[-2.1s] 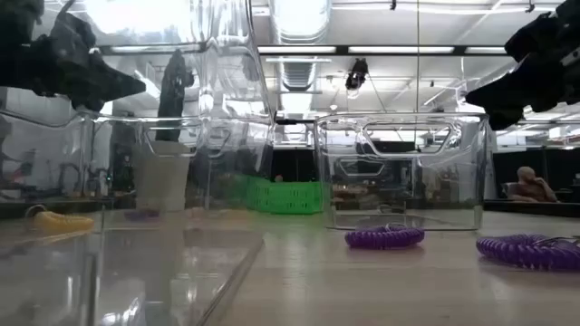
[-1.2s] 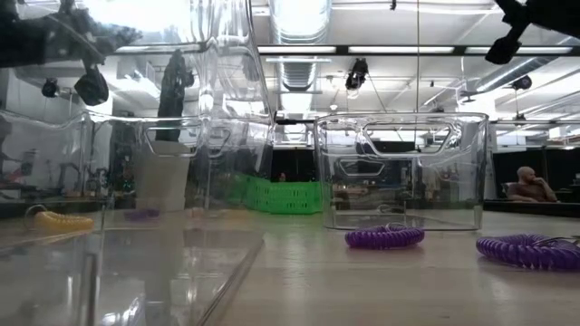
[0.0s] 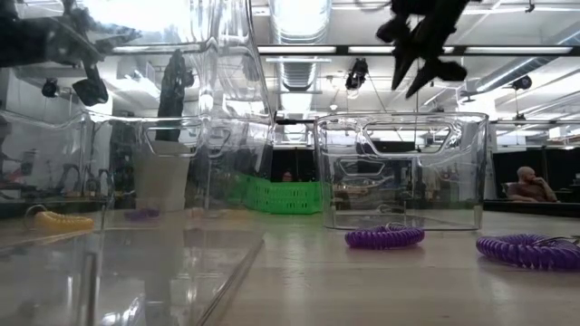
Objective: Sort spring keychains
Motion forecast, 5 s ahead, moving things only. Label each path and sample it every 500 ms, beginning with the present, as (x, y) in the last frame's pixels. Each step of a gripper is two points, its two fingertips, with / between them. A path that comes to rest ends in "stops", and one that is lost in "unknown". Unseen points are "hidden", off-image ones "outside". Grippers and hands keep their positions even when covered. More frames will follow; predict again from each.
black spring keychain: (391, 209) (391, 209) (391, 209) (391, 209) (391, 209) (391, 209) (390, 203) (369, 170) (317, 161) (297, 180) hidden
robot's right gripper: (391, 94)/(404, 101) (390, 162)/(409, 166) (398, 195)/(415, 195) (393, 204)/(408, 204) (394, 206)/(406, 206) (402, 213)/(412, 213) (403, 208)/(403, 208) (366, 157)/(366, 157) (318, 153)/(318, 153) (298, 180)/(299, 181) (292, 169)/(304, 175)

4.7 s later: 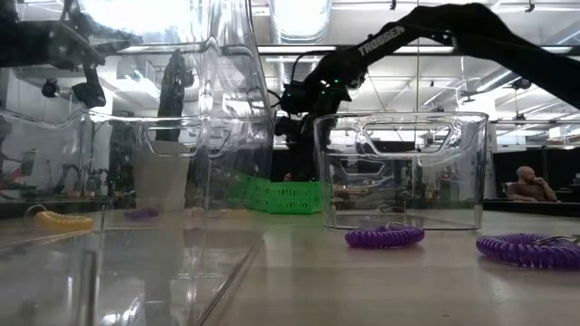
black spring keychain: (417, 210) (417, 210) (417, 210) (417, 210) (417, 210) (417, 210) (417, 210) (417, 210) (384, 200) (343, 188) (303, 176)
robot's right gripper: (291, 180)/(296, 182) (308, 159)/(320, 164) (338, 143)/(349, 147) (385, 157)/(398, 160) (399, 189)/(413, 191) (397, 205)/(412, 207) (395, 215)/(410, 216) (396, 214)/(397, 214) (367, 171)/(367, 172) (328, 144)/(328, 144) (303, 169)/(303, 169)

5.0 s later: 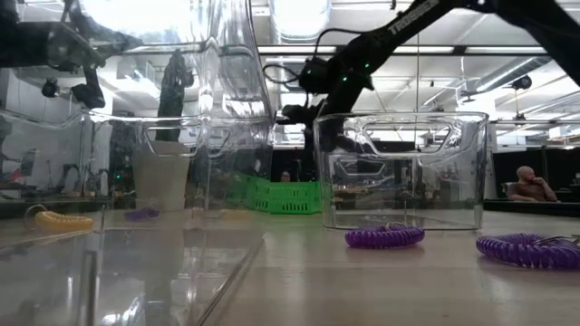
robot's left gripper: (144, 42)/(144, 42) (144, 42)/(144, 42) (144, 42)/(144, 42) (144, 45)/(144, 45) (145, 47)/(145, 47) (146, 56)/(146, 56) stops
robot's right gripper: (303, 169)/(303, 169) (292, 180)/(299, 182) (288, 135)/(298, 142) (299, 64)/(305, 74) outside outside outside outside outside outside outside

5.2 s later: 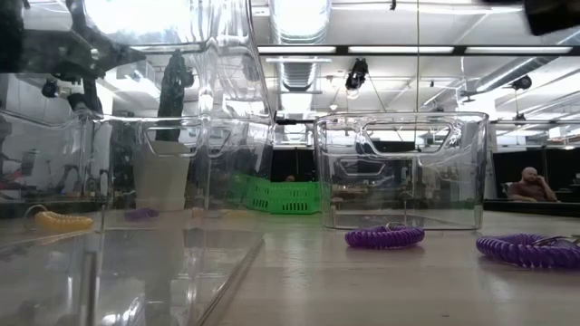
black spring keychain: hidden (350, 57) (324, 99) (306, 161) hidden hidden hidden hidden hidden hidden hidden
robot's right gripper: outside (361, 66)/(361, 66) (330, 104)/(330, 104) (299, 152)/(299, 152) (297, 179)/(297, 179) (289, 169)/(301, 173) (295, 120)/(304, 125) (301, 63)/(303, 64) (341, 32)/(341, 32) outside outside

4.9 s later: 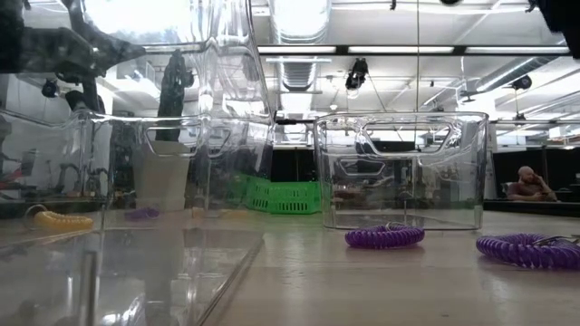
purple spring keychain: (533, 252) (533, 252) (535, 251) (536, 250) (547, 248) (550, 189) (479, 73) (406, 58) (367, 83) (365, 131) (367, 178)
robot's right gripper: outside (571, 176)/outside (543, 217)/(575, 223) (536, 235)/(568, 242) (564, 268)/outside (576, 245)/(577, 245) (480, 99)/(481, 99) (404, 45)/(405, 45) (371, 88)/(371, 88) (369, 136)/(370, 136) (371, 167)/(372, 167)

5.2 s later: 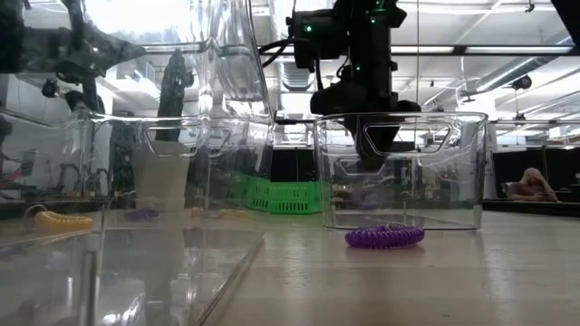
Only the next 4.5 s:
purple spring keychain: (367, 197) (373, 213) stops
robot's right gripper: (369, 170)/(375, 170) (357, 127)/(367, 133) (359, 57)/(360, 70) outside/(402, 6) (409, 100)/(388, 123) (392, 178)/(373, 185) (397, 175)/(380, 182) (429, 100)/(409, 119) (417, 179)/(394, 177) (393, 206)/(377, 200)

